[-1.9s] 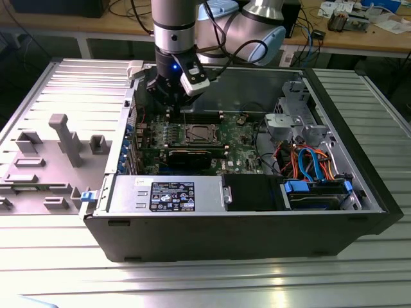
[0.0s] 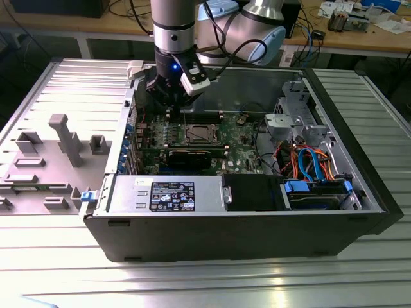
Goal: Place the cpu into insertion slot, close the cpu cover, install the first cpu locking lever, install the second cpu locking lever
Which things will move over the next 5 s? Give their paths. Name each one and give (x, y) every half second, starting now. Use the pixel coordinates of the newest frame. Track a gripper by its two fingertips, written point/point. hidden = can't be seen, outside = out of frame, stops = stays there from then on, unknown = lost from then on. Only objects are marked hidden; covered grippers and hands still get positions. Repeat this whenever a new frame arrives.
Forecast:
metal CPU locking lever: (184, 117) (184, 117) (184, 117) (184, 117) (184, 117) (184, 117) (184, 117) (184, 117) (187, 118) (190, 118) (193, 118)
gripper: (175, 121)/(175, 121) (175, 121)/(175, 121) (175, 121)/(175, 121) (175, 121)/(174, 121) (174, 121)/(173, 121) (173, 120)/(173, 120) (174, 117)/(174, 117) (176, 115)/(176, 115) (178, 113)/(178, 113) (184, 113)/(184, 113) (189, 114)/(189, 114)

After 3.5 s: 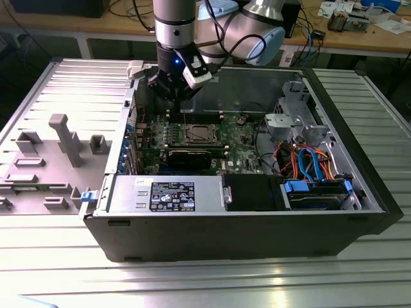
metal CPU locking lever: (184, 117) (187, 118) (190, 118) (193, 118) (197, 118) stops
gripper: (176, 115)/(176, 115) (178, 113)/(178, 113) (184, 113)/(184, 113) (189, 114)/(189, 114) (189, 114)/(189, 114) (189, 114)/(189, 114) (189, 114)/(189, 114) (190, 115)/(190, 115) (193, 116)/(192, 116) (194, 117)/(194, 117) (196, 118)/(196, 118)

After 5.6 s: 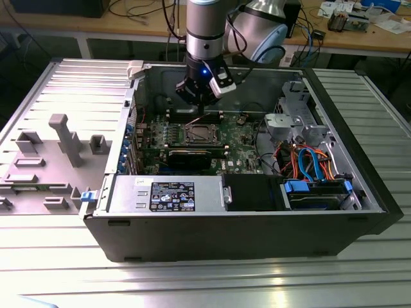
gripper: (199, 119)/(199, 119) (202, 120)/(202, 120) (205, 123)/(204, 123) (205, 124)/(205, 124) (206, 125)/(206, 125) stops

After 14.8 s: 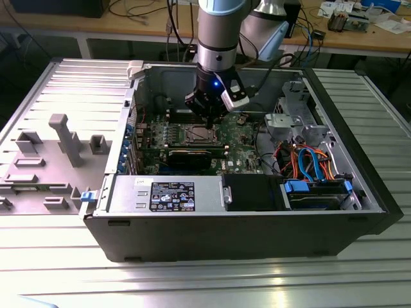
gripper: (208, 132)/(208, 132) (208, 133)/(208, 133) (209, 131)/(208, 131) (209, 134)/(209, 134) (209, 136)/(209, 136) (209, 136)/(209, 136) (209, 136)/(209, 136) (209, 135)/(209, 135) (207, 140)/(206, 140) (205, 142)/(205, 142) (205, 143)/(204, 143)

